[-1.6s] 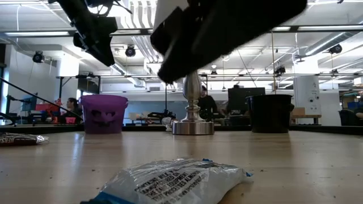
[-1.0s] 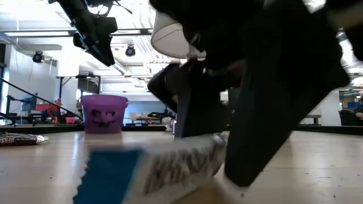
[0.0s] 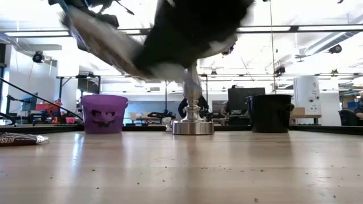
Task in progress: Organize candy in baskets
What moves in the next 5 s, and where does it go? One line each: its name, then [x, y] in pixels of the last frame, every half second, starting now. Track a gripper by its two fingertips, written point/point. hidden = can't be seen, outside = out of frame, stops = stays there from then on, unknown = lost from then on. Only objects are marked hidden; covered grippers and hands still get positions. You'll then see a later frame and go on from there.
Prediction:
white and blue wrapped candy bar: [126, 51] [115, 32] [109, 22] [115, 29] [118, 34] [119, 36] [119, 39] [102, 31] [73, 8] hidden hidden
robot's left gripper: [112, 64]/[115, 61] [115, 49]/[115, 41] [111, 24]/[108, 11] [115, 35]/[113, 24] [115, 38]/[113, 27] [121, 40]/[119, 31] [118, 38]/[118, 37] [100, 29]/[100, 29] [71, 6]/[70, 5] outside outside
robot's right gripper: [144, 72]/[144, 72] [96, 16]/[96, 17] [113, 29]/[113, 29] [120, 37]/[120, 37] [122, 40]/[123, 40] [123, 41]/[124, 41] [121, 39]/[126, 42] [137, 34]/[144, 40] [144, 32]/[150, 40] [139, 26]/[145, 34] [133, 6]/[138, 18]

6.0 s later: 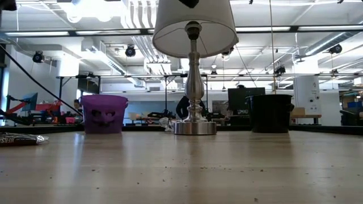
brown Hershey's chocolate bar: [17, 139] [17, 139] [17, 139] [17, 139] [17, 139] [17, 139] [17, 139] [26, 127] hidden hidden hidden
robot's left gripper: outside [4, 42]/[5, 40] [23, 62]/[23, 58] [23, 102]/[24, 99] [38, 115]/[41, 112] [29, 133]/[30, 132] [24, 144]/[23, 146] [27, 142]/[27, 142] [82, 73]/[82, 73] [116, 12]/[116, 12] outside
robot's right gripper: outside [147, 45]/[152, 54] [148, 55]/[152, 62] [152, 56]/[155, 63] [152, 57]/[155, 64] [152, 56]/[156, 63] [152, 55]/[156, 62] [152, 55]/[156, 62] [147, 49]/[150, 57] outside/[97, 2] outside/[106, 7]

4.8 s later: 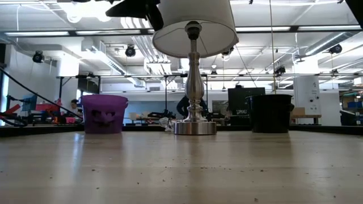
brown Hershey's chocolate bar: hidden hidden hidden hidden [92, 33] [97, 49] [103, 69] [109, 86] hidden hidden hidden
robot's left gripper: outside outside outside [103, 15]/[103, 15] [96, 32]/[96, 32] [101, 44]/[101, 44] [106, 68]/[106, 68] [111, 82]/[111, 83] [110, 81]/[113, 81] [130, 46]/[134, 42] outside
robot's right gripper: outside/[105, 11] outside/[107, 2] outside outside outside/[115, 5] outside/[122, 14] outside/[122, 14] [114, 2]/[124, 17] [117, 3]/[127, 18] outside outside

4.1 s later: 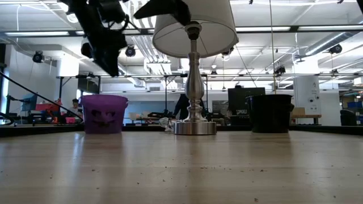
robot's left gripper: [113, 77]/[116, 76] [135, 35]/[139, 30] outside [161, 9]/[161, 1] [141, 8]/outside [119, 28]/[114, 20] [111, 49]/[105, 41] [107, 34]/[100, 26] [102, 22]/[95, 13] [100, 18]/[93, 9] [100, 18]/[92, 8]
robot's right gripper: [124, 2]/[133, 16] outside outside outside outside outside outside outside/[269, 4] outside outside [307, 2]/[295, 15]

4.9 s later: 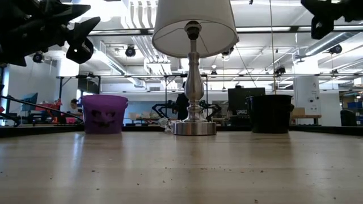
robot's left gripper: [100, 18]/[92, 9] [99, 17]/[92, 8] [98, 15]/[91, 6] [103, 21]/[97, 12] [103, 22]/[98, 13] [101, 19]/[95, 11] outside [84, 9]/[77, 2] [90, 33]/[84, 29] [94, 52]/[89, 49] [94, 53]/[90, 49]
robot's right gripper: outside/[296, 9] [309, 20]/[296, 31] [313, 39]/[299, 49] [312, 40]/[298, 50] stops

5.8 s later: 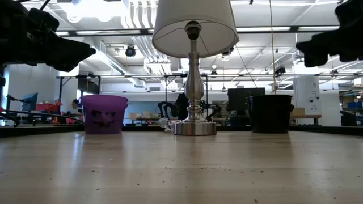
robot's right gripper: [312, 54]/[297, 58] [315, 93]/[301, 97] [309, 63]/[295, 69] [316, 51]/[301, 56] [319, 51]/[304, 57] [317, 51]/[302, 56] [321, 41]/[304, 48] [320, 32]/[303, 40] stops

